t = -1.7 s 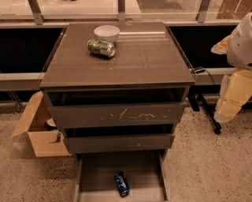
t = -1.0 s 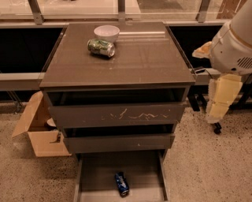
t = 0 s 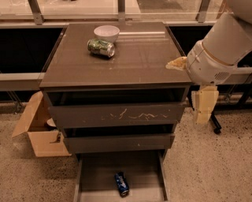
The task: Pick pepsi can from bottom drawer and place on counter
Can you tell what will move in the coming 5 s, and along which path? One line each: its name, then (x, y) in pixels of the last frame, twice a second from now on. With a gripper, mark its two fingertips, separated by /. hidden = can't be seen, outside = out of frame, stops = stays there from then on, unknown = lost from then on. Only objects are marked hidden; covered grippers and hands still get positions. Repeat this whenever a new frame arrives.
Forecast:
robot gripper with yellow fingers: (166, 66)/(199, 127) (155, 77)/(191, 135) (142, 91)/(178, 145) (131, 103)/(169, 152) (130, 104)/(169, 152) (118, 116)/(158, 156) (109, 128)/(149, 161) (103, 138)/(143, 164) (102, 143)/(142, 167) (99, 159)/(138, 176) (99, 171)/(135, 185)

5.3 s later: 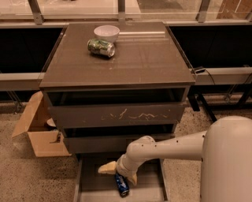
robot gripper with yellow fingers: (98, 171)/(135, 185) (98, 176)/(134, 184) (101, 178)/(135, 183) (102, 179)/(135, 183) (104, 179)/(135, 182) (105, 179)/(136, 182) (105, 180)/(135, 182) (110, 182)/(129, 183) (111, 183)/(127, 183) (113, 180)/(128, 182) (114, 179)/(129, 180)

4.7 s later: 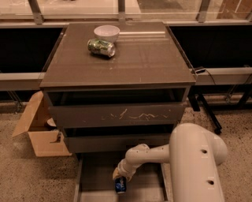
blue pepsi can: (120, 182) (121, 182) (120, 178) (118, 173) (114, 172) (109, 173) (104, 173) (102, 172) (105, 170) (112, 169) (119, 167)
robot gripper with yellow fingers: (113, 179)/(129, 181) (114, 178)/(129, 180) (113, 175)/(128, 177) (112, 168)/(125, 172) (108, 166)/(121, 171) (103, 165)/(116, 173) (100, 164)/(112, 174) (98, 163)/(110, 173) (101, 161)/(112, 172) (108, 159)/(119, 170) (115, 157)/(125, 168)

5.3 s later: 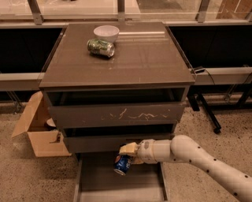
blue pepsi can: (124, 160) (133, 149) (136, 145) (142, 134) (152, 118) (157, 108) (163, 99) (173, 74) (168, 64) (163, 55) (158, 46)
robot gripper with yellow fingers: (120, 152)/(130, 163) (128, 141)/(138, 151) (130, 138)/(140, 147) (135, 127)/(146, 136) (145, 110)/(156, 120) (151, 101)/(162, 111) (156, 92)/(168, 102) (166, 67)/(178, 79) (161, 57)/(174, 70) (156, 47)/(170, 61) (152, 38)/(165, 53)

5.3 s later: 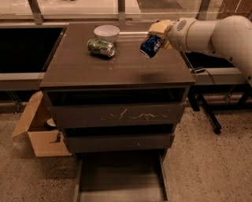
blue pepsi can: (154, 41) (148, 39) (143, 38) (139, 38) (140, 40) (141, 42) (144, 41) (148, 42) (151, 44) (153, 39) (151, 40)
robot gripper with yellow fingers: (149, 32)/(162, 47) (144, 29)/(155, 47) (139, 26)/(147, 47) (137, 25)/(142, 47) (139, 28)/(142, 50) (141, 31)/(142, 53) (145, 31)/(144, 53) (151, 32)/(148, 54) (154, 34)/(150, 55) (159, 26)/(152, 53) (167, 15)/(152, 62)

